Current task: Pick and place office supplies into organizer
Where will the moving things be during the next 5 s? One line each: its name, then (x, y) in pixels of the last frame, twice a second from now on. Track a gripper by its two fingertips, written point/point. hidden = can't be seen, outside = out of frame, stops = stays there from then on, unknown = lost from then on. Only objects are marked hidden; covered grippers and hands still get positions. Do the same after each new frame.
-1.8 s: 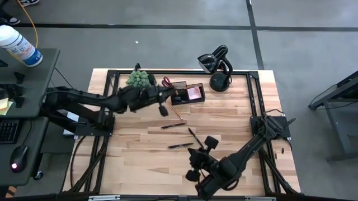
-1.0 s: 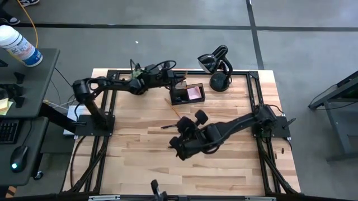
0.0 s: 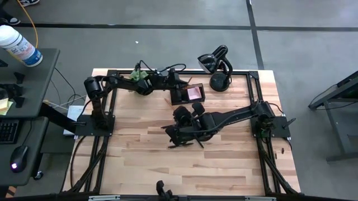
robot's left gripper: (189, 85)/(189, 85) (189, 82)/(190, 86) (194, 76)/(195, 80) (190, 67)/(191, 70) (182, 96)/(181, 99) (175, 117)/(175, 118) (172, 135)/(172, 136) (161, 139)/(161, 139) (157, 137)/(157, 137) stops
robot's right gripper: (177, 113)/(177, 112) (177, 113)/(177, 113) (177, 111)/(177, 111) (188, 102)/(188, 102) (202, 96)/(203, 96) (214, 96)/(214, 96) (202, 119)/(203, 119) (191, 122)/(191, 122) (179, 121)/(180, 119) (180, 118)/(181, 117) (178, 117)/(179, 115)

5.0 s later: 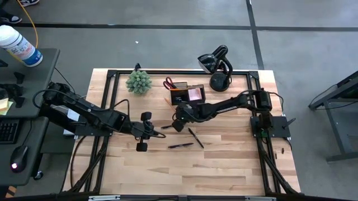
orange pencil: (173, 109) (173, 109) (173, 109) (172, 109) (169, 110) (169, 111) (169, 111) (169, 111) (169, 112) (168, 112) (165, 113)
robot's right gripper: (178, 117)/(179, 115) (178, 120)/(179, 119) (181, 120)/(182, 118) (181, 121)/(182, 119) (182, 122)/(182, 122) (182, 124)/(183, 122) (180, 121)/(181, 119) (179, 120)/(181, 117) (181, 121)/(182, 119) (183, 122)/(183, 122) (176, 120)/(176, 120)

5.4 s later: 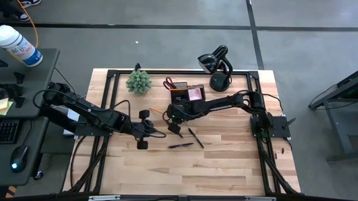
orange pencil: (162, 113) (167, 109) (171, 106) stops
robot's left gripper: (157, 131)/(157, 131) (147, 129)/(147, 129) (144, 127)/(144, 127) (147, 126)/(147, 126) (147, 126)/(147, 126) (147, 124)/(147, 124) (147, 121)/(147, 121) (147, 118)/(147, 118) stops
robot's right gripper: (173, 118)/(173, 117) (174, 117)/(174, 117) (180, 113)/(180, 113) (182, 118)/(184, 115) (183, 115)/(185, 111) (193, 115)/(195, 112) (188, 120)/(190, 116) (187, 117)/(188, 113) (184, 115)/(185, 111) (184, 115)/(186, 108) (181, 115)/(184, 109)

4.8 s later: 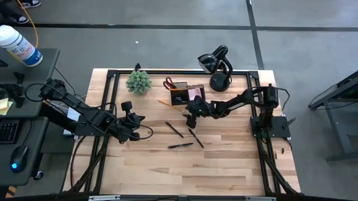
robot's left gripper: (145, 117)/(145, 117) (145, 117)/(145, 117) (145, 117)/(145, 117) (145, 117)/(145, 117) (145, 117)/(145, 117) (145, 117)/(145, 117) (145, 117)/(145, 117) (145, 116)/(145, 116) (149, 115)/(149, 115) (167, 113)/(167, 113) (172, 109)/(172, 113)

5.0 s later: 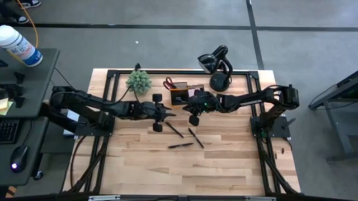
orange pencil: (176, 107) (175, 109) (172, 113) (171, 115) (171, 116) (171, 116) hidden hidden hidden hidden hidden
robot's left gripper: (172, 109)/(172, 113) (174, 113)/(174, 121) (167, 114)/(169, 121) (166, 116)/(170, 120) (171, 115)/(175, 118) (172, 115)/(176, 118) (174, 117)/(177, 121) (173, 117)/(180, 119) (172, 117)/(180, 120) (169, 120)/(175, 122) (169, 121)/(175, 122)
robot's right gripper: (182, 109)/(182, 109) (182, 110)/(182, 110) (183, 109)/(183, 108) (183, 108)/(183, 106) (189, 111)/(190, 109) (207, 102)/(208, 101) (218, 103)/(220, 101) (222, 99)/(223, 97) (220, 100)/(221, 98) stops

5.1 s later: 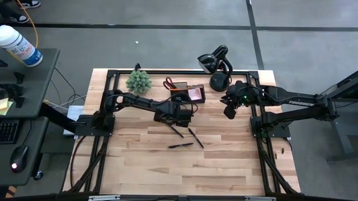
orange pencil: (182, 89) (182, 89) (182, 89) (182, 89) (186, 89) (191, 88) (191, 88) (191, 88) (191, 88) (191, 88) hidden
orange pencil: hidden hidden hidden hidden hidden hidden hidden (186, 94) (190, 85) hidden hidden
black desk organizer: (188, 94) (188, 94) (188, 94) (188, 94) (192, 94) (196, 93) stops
robot's left gripper: (169, 120)/(176, 122) (170, 119)/(176, 120) (168, 119)/(175, 120) (169, 121)/(174, 122) (170, 121)/(170, 121) (168, 123)/(168, 124) (163, 121)/(163, 121) (169, 102)/(169, 102) (171, 87)/(171, 87) (168, 70)/(168, 70) (169, 67)/(169, 67)

